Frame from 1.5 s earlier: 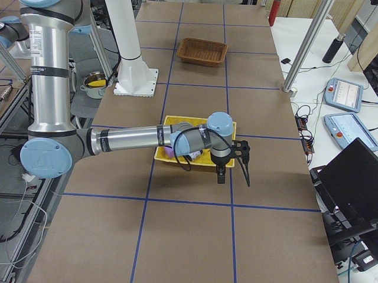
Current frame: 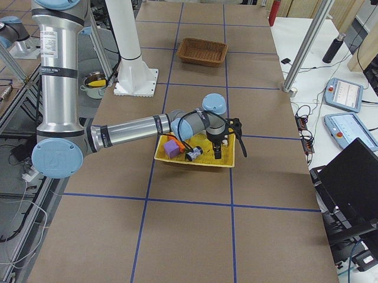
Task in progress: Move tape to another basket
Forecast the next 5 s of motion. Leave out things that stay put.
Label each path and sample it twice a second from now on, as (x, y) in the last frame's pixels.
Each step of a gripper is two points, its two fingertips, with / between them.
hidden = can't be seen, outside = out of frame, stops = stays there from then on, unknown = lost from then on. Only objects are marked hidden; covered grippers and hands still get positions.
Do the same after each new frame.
yellow tape roll: hidden hidden hidden hidden hidden hidden hidden hidden hidden (209, 64) (204, 50)
robot's left gripper: outside outside outside outside outside outside outside outside outside outside (222, 1)/outside
robot's right gripper: (215, 141)/(217, 157) (210, 133)/(211, 148) (202, 131)/(206, 145) (202, 132)/(207, 144) (203, 137)/(209, 147) (204, 141)/(206, 145) (207, 136)/(209, 139) (212, 124)/(213, 127) (217, 95)/(218, 99) (212, 72)/(213, 76) (207, 59)/(208, 62)

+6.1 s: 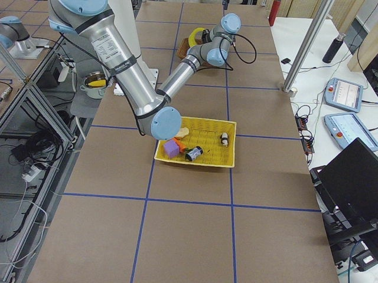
yellow tape roll: (198, 38) (198, 35) (197, 33) (199, 28) (203, 20) (204, 19) (204, 16) (203, 13) (204, 12) stops
robot's left gripper: (225, 11)/(223, 6) (229, 21)/(226, 17) (218, 34)/(220, 24) (213, 32)/(218, 20) (209, 24)/(216, 11) (206, 17)/(214, 3) (205, 13)/outside (206, 10)/outside (204, 11)/outside (203, 10)/outside (203, 11)/outside
robot's right gripper: (201, 47)/(202, 50) (201, 45)/(202, 49) (201, 43)/(202, 46) (203, 37)/(204, 41) (206, 28)/(207, 32) (206, 27)/(206, 31) (206, 23)/(206, 27) (204, 22)/(204, 26) (206, 20)/(206, 24) stops

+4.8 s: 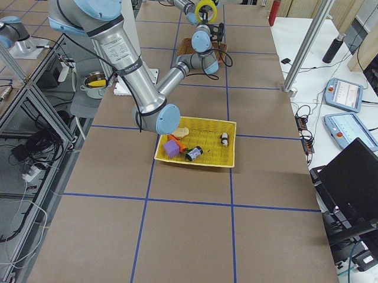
yellow tape roll: (206, 11) (204, 11) (203, 11) (202, 10) (201, 9) (209, 4) (212, 2) (212, 2) (210, 8) (202, 27) (203, 37)
robot's left gripper: (203, 11)/outside (203, 10)/outside (203, 5)/outside (202, 3)/outside (202, 2)/outside outside outside outside (210, 12)/(211, 11) (205, 31)/(206, 32) (205, 44)/(206, 45)
robot's right gripper: (205, 19)/(205, 23) (203, 19)/(202, 23) (203, 18)/(202, 22) (203, 15)/(202, 21) (204, 11)/(202, 28) (210, 19)/(208, 37) (214, 31)/(214, 49) (218, 45)/(218, 63) (218, 65)/(219, 83) (218, 83)/(217, 101) (218, 93)/(216, 110)

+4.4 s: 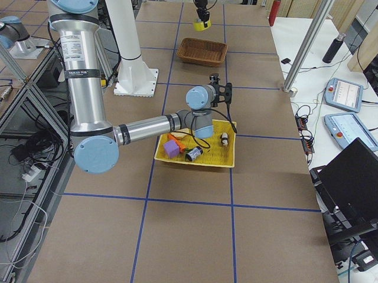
yellow tape roll: (202, 25) (203, 35) (203, 46) (203, 48) (203, 49) stops
robot's left gripper: (204, 28)/(206, 28) (206, 42)/(207, 44) (204, 51)/(205, 52) (204, 53)/(205, 54) (204, 53)/(205, 55) (203, 53)/(205, 57) (204, 47)/(208, 53) (215, 29)/(218, 34) (227, 8)/(227, 14) outside/(225, 3) outside/(220, 2)
robot's right gripper: (218, 80)/(218, 98) (218, 92)/(216, 109) (218, 95)/(216, 113) (219, 96)/(217, 114) (222, 99)/(220, 117) (226, 107)/(226, 126) (232, 117)/(232, 136) (238, 133)/(240, 151) (235, 154)/(241, 172) (232, 162)/(242, 180) (224, 160)/(233, 178)

